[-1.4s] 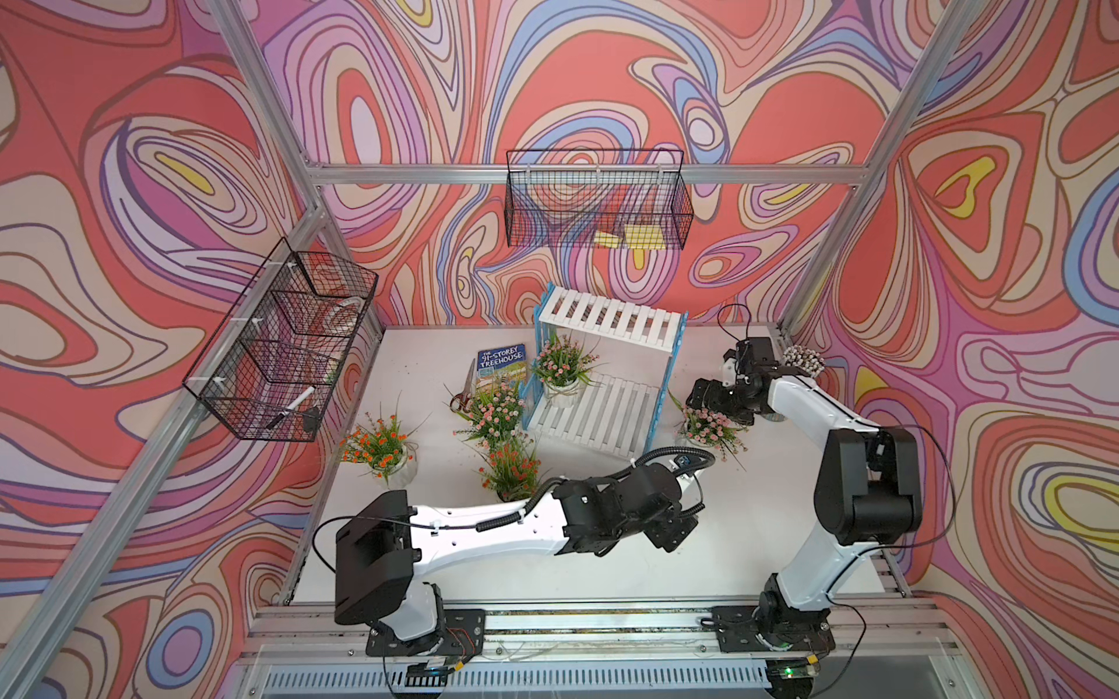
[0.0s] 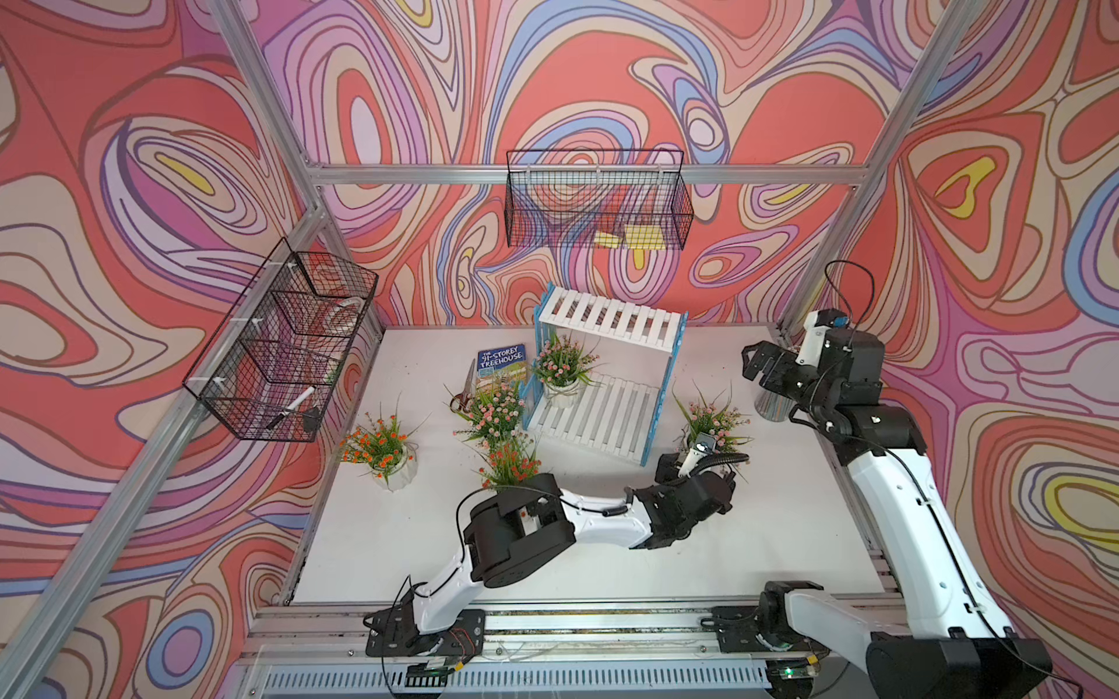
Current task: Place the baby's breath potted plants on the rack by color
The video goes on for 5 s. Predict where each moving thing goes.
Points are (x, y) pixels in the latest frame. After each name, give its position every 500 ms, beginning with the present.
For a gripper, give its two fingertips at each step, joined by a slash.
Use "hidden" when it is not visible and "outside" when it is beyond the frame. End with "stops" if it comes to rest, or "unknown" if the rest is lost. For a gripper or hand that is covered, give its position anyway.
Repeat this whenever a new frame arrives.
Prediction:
pink flower potted plant: (710, 428) (713, 428) (716, 428) (721, 426) (727, 423) (729, 417) (721, 428) (713, 468) (674, 468) (643, 432) (635, 395)
robot's left gripper: (681, 456)/(726, 474) (680, 447)/(722, 466) (686, 437)/(727, 457) (696, 432)/(733, 453) (704, 426)/(741, 450) (711, 418)/(741, 439) (703, 428)/(732, 450) (692, 474)/(720, 505) (645, 473)/(678, 505) (601, 420)/(636, 438) (607, 395)/(640, 409)

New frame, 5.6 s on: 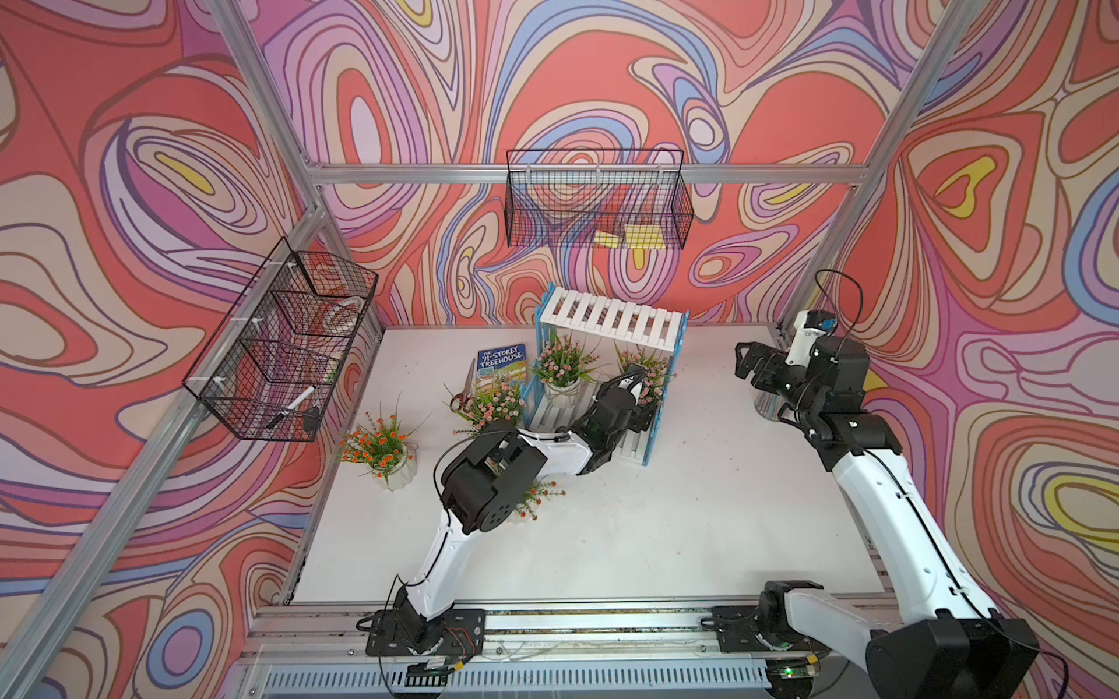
robot's left gripper: (623, 383)/(654, 397) (619, 384)/(656, 397) (616, 397)/(655, 411) (572, 410)/(616, 435) (435, 463)/(488, 458) (436, 481)/(484, 471) (465, 456)/(509, 450) (473, 445)/(515, 439) (478, 431)/(519, 425) (483, 419)/(522, 415) (486, 414)/(519, 411)
robot's right gripper: (739, 346)/(782, 360) (736, 346)/(779, 359) (733, 350)/(775, 363) (726, 349)/(764, 361) (709, 354)/(744, 362) (707, 353)/(740, 360) stops

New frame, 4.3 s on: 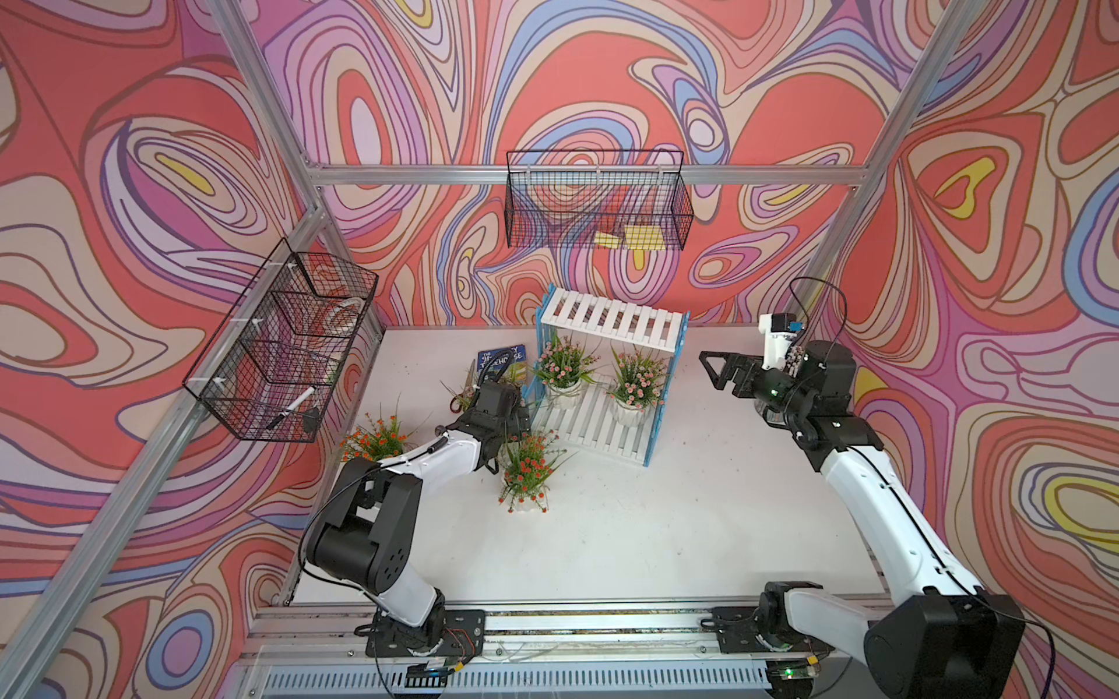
pink flower potted plant: (498, 405) (494, 405) (490, 405) (485, 403) (497, 382) (542, 370) (577, 384) (587, 396) (593, 404) stops
robot's left gripper: (481, 423)/(521, 418) (486, 417)/(520, 413) (480, 423)/(515, 420) (468, 422)/(505, 419) (471, 397)/(511, 396) (524, 373)/(563, 381) (566, 392)/(601, 403) (577, 406)/(610, 418) (578, 406)/(610, 417) (578, 400)/(616, 415) (581, 380)/(622, 397)

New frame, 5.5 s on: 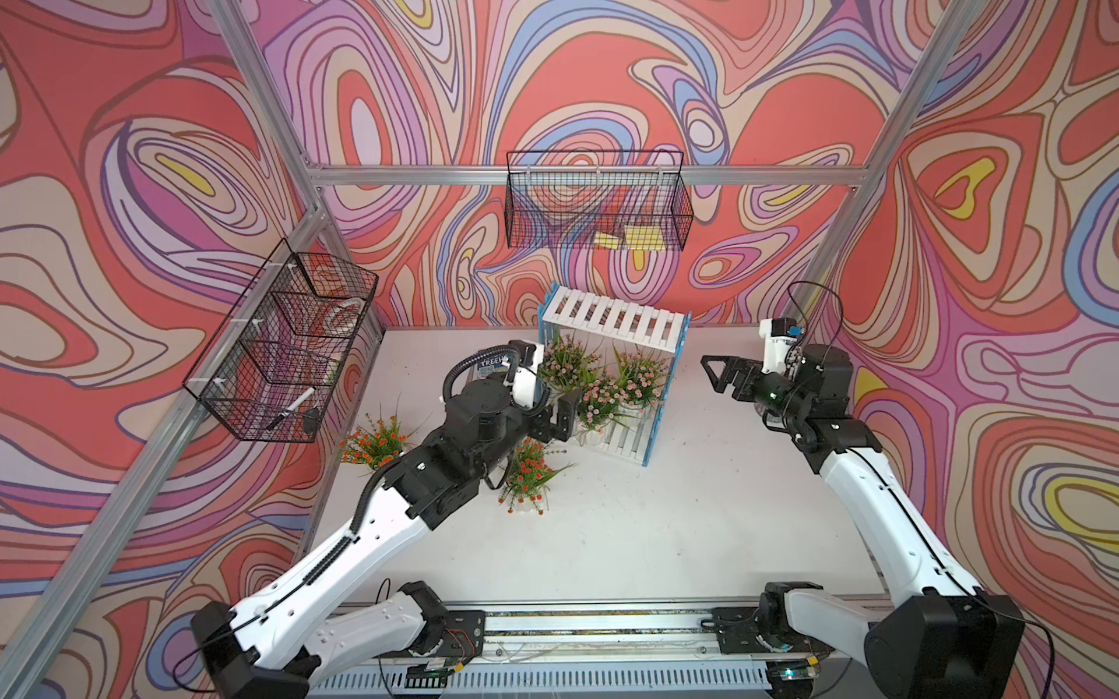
red flower potted plant: (528, 475) (528, 474) (529, 471) (532, 467) (533, 461) (535, 456) (540, 439) (570, 349) (582, 290) (590, 271) (591, 269)
robot's left gripper: (532, 373)/(581, 390) (468, 495)/(518, 498) (480, 521)/(526, 520) (502, 477)/(547, 483) (505, 467)/(549, 472) (513, 463)/(551, 466) (515, 441)/(555, 447) (539, 357)/(583, 367) (556, 297)/(597, 309) (562, 272)/(600, 284) (563, 272)/(600, 284)

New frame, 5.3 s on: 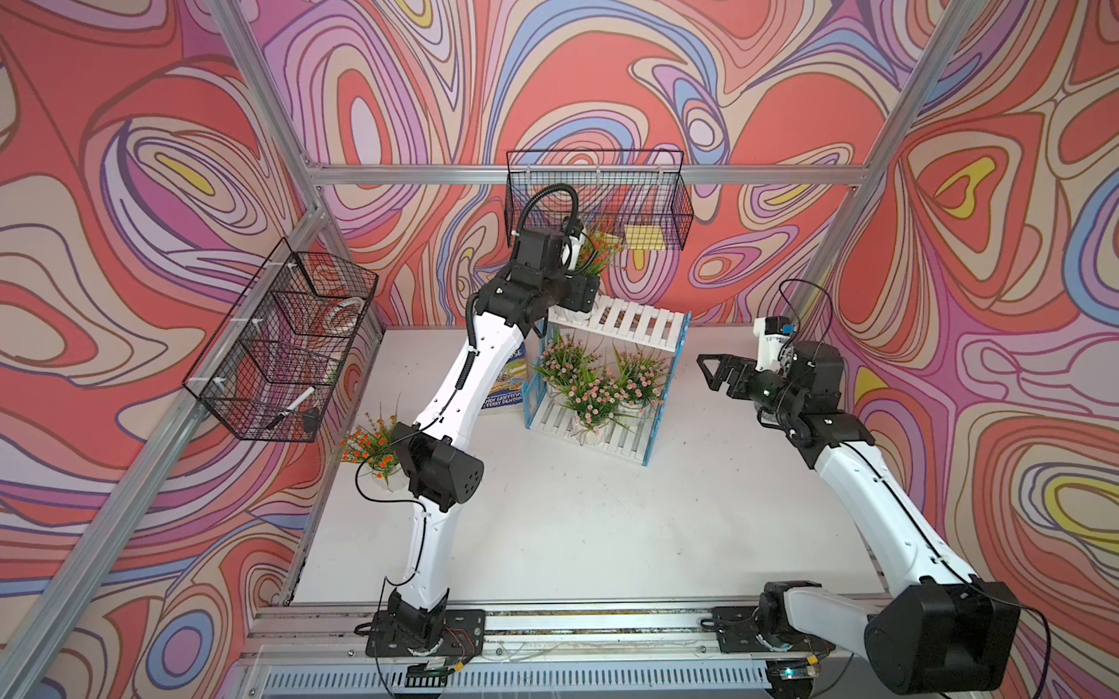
robot's left gripper: (559, 272)/(596, 284) (558, 271)/(596, 284) (554, 263)/(597, 278) (559, 268)/(601, 284) (563, 248)/(605, 265) (542, 251)/(583, 263) (511, 245)/(557, 261) (472, 360)/(522, 354) (432, 455)/(474, 429) (406, 483)/(438, 449) (398, 488)/(426, 451)
robot's right gripper: (699, 358)/(733, 363) (699, 358)/(733, 363) (698, 358)/(732, 363) (698, 359)/(732, 364) (698, 360)/(732, 364) (697, 360)/(731, 364) (697, 361)/(730, 364) (690, 362)/(722, 366) (685, 365)/(718, 369) (683, 365)/(715, 369) (678, 366)/(709, 369)

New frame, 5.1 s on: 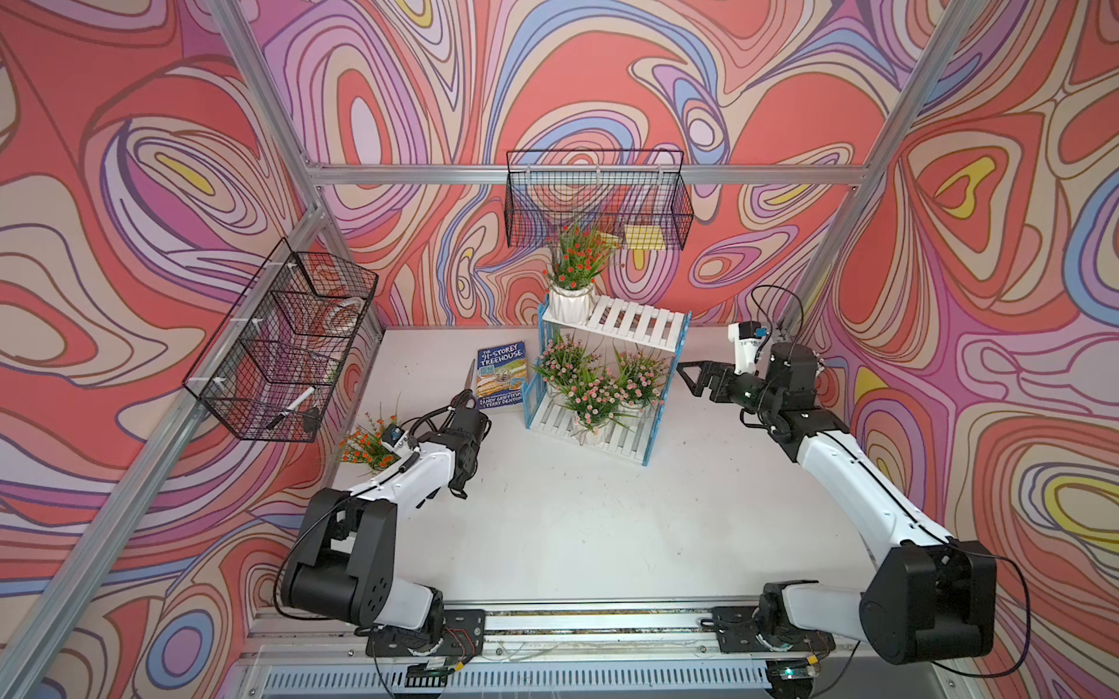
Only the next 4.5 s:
robot's left gripper: (399, 489)/(427, 452) (400, 476)/(429, 443) (392, 462)/(425, 431) (383, 468)/(417, 439) (378, 470)/(413, 439) (371, 467)/(407, 434) (395, 453)/(436, 425) (399, 474)/(436, 446) (377, 489)/(412, 458) (373, 478)/(408, 447)
robot's right gripper: (678, 366)/(708, 369) (676, 367)/(706, 369) (673, 368)/(703, 369) (671, 369)/(701, 369) (668, 369)/(698, 369) (665, 369)/(694, 368) (659, 371)/(688, 370) (654, 374)/(683, 373) stops

